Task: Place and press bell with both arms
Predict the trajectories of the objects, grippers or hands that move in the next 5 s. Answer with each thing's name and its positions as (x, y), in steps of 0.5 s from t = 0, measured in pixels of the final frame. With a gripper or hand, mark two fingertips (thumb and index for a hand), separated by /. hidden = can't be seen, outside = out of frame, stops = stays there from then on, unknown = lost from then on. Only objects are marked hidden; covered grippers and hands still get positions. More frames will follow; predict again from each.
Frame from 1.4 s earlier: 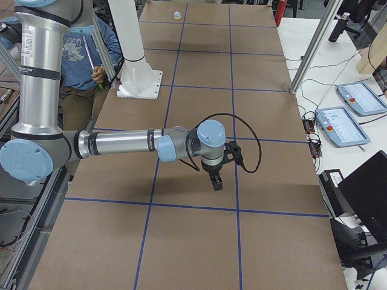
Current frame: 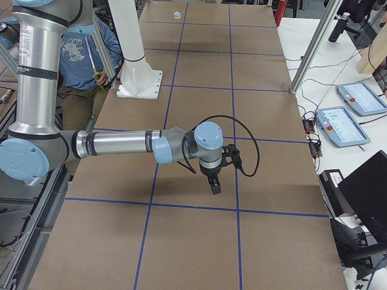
robot's left gripper: (202, 0)/(201, 4) (196, 10)/(195, 15) (191, 11)/(190, 16) (186, 12)/(186, 16) (182, 13)/(182, 18) (181, 15)/(181, 19) (179, 16)/(180, 20) (178, 17)/(178, 20) stops
robot's right gripper: (209, 171)/(215, 191) (208, 165)/(215, 184) (208, 163)/(215, 182) (210, 159)/(217, 177) stops

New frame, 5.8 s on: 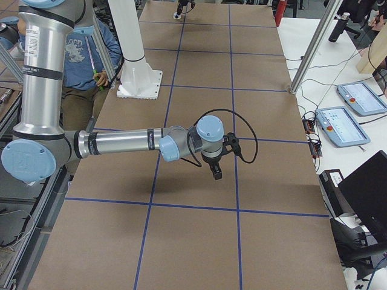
small blue bell: (177, 15) (188, 21) (199, 27) (210, 33) (214, 54) (216, 72) (216, 77) (216, 82) (216, 86) stops
hand on the left: (25, 18)/(24, 14) (26, 18)/(25, 14) (26, 18)/(25, 14) (27, 18)/(26, 14) (24, 13)/(24, 8) (22, 9)/(22, 4) (22, 9)/(22, 4) (21, 9)/(21, 4) (21, 9)/(20, 4) (22, 10)/(21, 5) (29, 12)/(28, 7)
robot's left gripper: (176, 20)/(176, 23) (181, 21)/(180, 23) (195, 22)/(194, 25) (208, 34)/(207, 37) (214, 54)/(214, 59) (214, 73)/(214, 79) (214, 82)/(214, 88) (215, 84)/(214, 90) (215, 85)/(214, 91) (215, 83)/(215, 91) (219, 76)/(219, 83)
robot's right gripper: (209, 157)/(216, 176) (209, 158)/(216, 176) (209, 158)/(216, 176) (210, 158)/(218, 176) (212, 161)/(219, 178) (211, 162)/(219, 179) (211, 161)/(219, 179) (211, 162)/(219, 179) (211, 161)/(219, 179) (211, 161)/(219, 179) (215, 155)/(223, 172)

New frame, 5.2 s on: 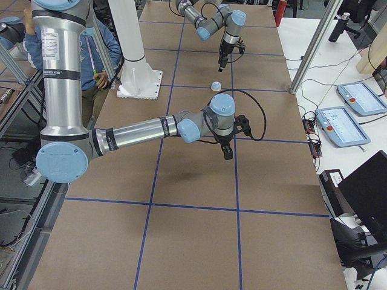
hand on the left: (33, 13)/(31, 8) (40, 11)/(39, 6) (48, 9)/(46, 4) (45, 9)/(42, 4) (41, 9)/(39, 4) (40, 9)/(37, 4) (40, 9)/(37, 5) (41, 9)/(38, 5) (40, 10)/(36, 5) (36, 10)/(32, 5) (37, 9)/(33, 4)
robot's left gripper: (219, 68)/(219, 75) (215, 43)/(214, 48) (215, 27)/(214, 32) (215, 22)/(213, 27) stops
robot's right gripper: (220, 144)/(227, 161) (227, 110)/(229, 125) (221, 82)/(218, 93) (210, 75)/(210, 76) (212, 73)/(212, 73) (213, 76)/(213, 76) (213, 78)/(213, 78) (215, 81)/(215, 81) (215, 84)/(215, 84) (216, 83)/(216, 83) (219, 79)/(219, 79)

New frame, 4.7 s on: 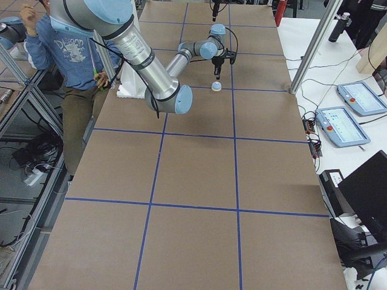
reacher tool with green handle: (88, 47) (88, 47) (88, 47) (88, 47) (89, 47) (90, 45) (91, 36) (104, 32) (128, 34) (145, 42) (155, 56)
hand on the left: (34, 10)/(31, 5) (38, 9)/(33, 3) (42, 8)/(36, 1) outside outside outside (73, 42)/(76, 45) (77, 42)/(81, 47) (86, 44)/(91, 49) (92, 46)/(98, 51) (98, 48)/(103, 52)
hand on the right: (94, 76)/(97, 83) (95, 76)/(97, 83) (95, 76)/(97, 83) (95, 76)/(97, 83) (95, 76)/(97, 83) (93, 74)/(95, 81) (86, 62)/(86, 70) (83, 51)/(81, 59) (84, 42)/(81, 47) (88, 50)/(86, 55) (96, 73)/(94, 79)
robot's left gripper: (215, 19)/(213, 25) (216, 19)/(213, 24) (217, 11)/(213, 16) outside/(212, 4) outside/(210, 1) outside/(209, 1) outside/(206, 1) outside/(204, 1) stops
robot's right gripper: (217, 81)/(217, 81) (219, 83)/(219, 83) (220, 104)/(219, 109) (214, 137)/(216, 154) (208, 158)/(211, 177) (207, 161)/(210, 180) (206, 166)/(209, 186) (205, 169)/(208, 189) stops

